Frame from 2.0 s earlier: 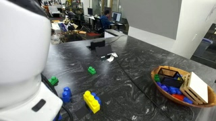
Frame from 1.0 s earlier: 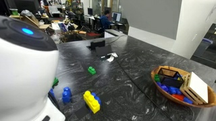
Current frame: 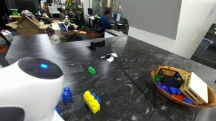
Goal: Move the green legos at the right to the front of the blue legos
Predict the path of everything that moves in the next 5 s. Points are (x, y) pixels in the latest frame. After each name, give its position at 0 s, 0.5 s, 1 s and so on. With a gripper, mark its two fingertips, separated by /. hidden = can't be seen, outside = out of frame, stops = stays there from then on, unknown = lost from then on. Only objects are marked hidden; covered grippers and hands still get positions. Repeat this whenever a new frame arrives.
green lego brick: hidden hidden hidden hidden hidden hidden (76, 112) (91, 89) (95, 79) (92, 80) (89, 86)
robot gripper: outside outside outside outside outside outside outside (94, 93)/(92, 87) (96, 82)/(94, 77) (93, 81)/(91, 78) (91, 86)/(87, 81)

